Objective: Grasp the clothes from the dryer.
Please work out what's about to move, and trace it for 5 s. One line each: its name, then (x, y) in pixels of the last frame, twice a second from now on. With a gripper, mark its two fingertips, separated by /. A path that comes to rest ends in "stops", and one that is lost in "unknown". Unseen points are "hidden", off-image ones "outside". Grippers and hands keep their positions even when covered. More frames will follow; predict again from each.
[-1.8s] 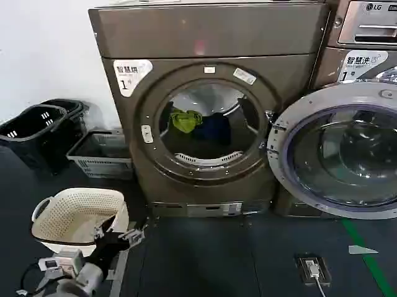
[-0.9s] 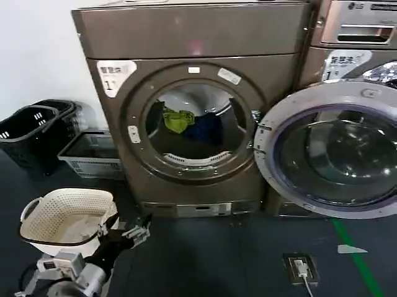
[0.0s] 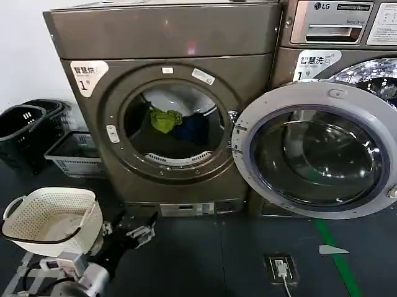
yellow-green cloth: (165, 121) (161, 121) (158, 121) (158, 124) (155, 128) (151, 133) (149, 137) (147, 142) (144, 147) (142, 154) (141, 163)
black two-finger gripper: (125, 210)/(158, 212) (131, 212)/(163, 215) (132, 208)/(165, 211) (133, 202)/(166, 206) (131, 200)/(164, 204) (126, 200)/(159, 204) (120, 200)/(153, 204) (116, 200)/(150, 203) (112, 202)/(146, 205) stops

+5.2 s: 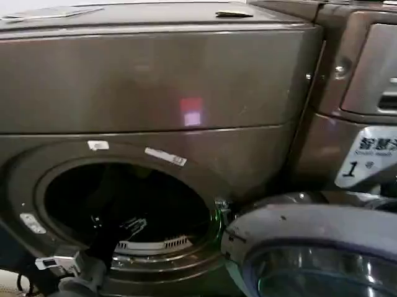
black two-finger gripper: (110, 200)/(144, 203) (110, 200)/(144, 203) (110, 200)/(144, 202) (114, 190)/(146, 192) (121, 177)/(149, 179) (125, 174)/(151, 176) (124, 175)/(149, 177) (123, 175)/(146, 177) (123, 173)/(144, 175) (125, 171)/(142, 172) (131, 172)/(136, 173)

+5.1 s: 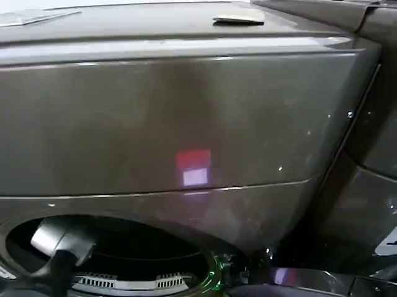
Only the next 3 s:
black two-finger gripper: (131, 172)/(135, 173) (130, 173)/(134, 173) (130, 173)/(133, 173) (132, 173)/(135, 173) (139, 174)/(142, 174) (141, 175)/(144, 176) (141, 177)/(145, 178)

